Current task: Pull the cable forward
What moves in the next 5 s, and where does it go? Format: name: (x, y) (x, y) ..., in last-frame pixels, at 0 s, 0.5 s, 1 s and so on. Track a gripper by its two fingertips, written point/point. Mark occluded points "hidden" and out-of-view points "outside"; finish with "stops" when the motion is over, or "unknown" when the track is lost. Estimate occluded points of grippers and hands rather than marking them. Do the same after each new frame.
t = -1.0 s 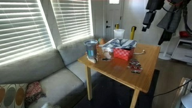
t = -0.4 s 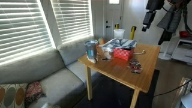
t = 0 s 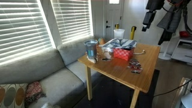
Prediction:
gripper: (147, 28)/(144, 31) (147, 28)/(144, 31) (147, 28)/(144, 31) (151, 32)/(146, 34) (155, 41)/(147, 42) (154, 42)/(146, 43) (153, 47)/(144, 48) (151, 50)/(142, 51) (147, 51)/(142, 51) (145, 51)/(144, 51) (144, 46)/(143, 46)

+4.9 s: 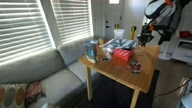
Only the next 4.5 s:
white cable: (140, 51) (143, 47) (145, 43) (152, 46) (155, 49) (156, 50) (155, 49) (151, 49) stops
gripper: (144, 47)/(143, 47) (148, 40)/(147, 39) (157, 37)/(156, 37) (168, 41)/(167, 41) (176, 45)/(174, 45) (180, 47)/(178, 47) (178, 47)/(177, 47) (178, 43)/(171, 43) (176, 35)/(162, 35) (169, 28)/(157, 30)

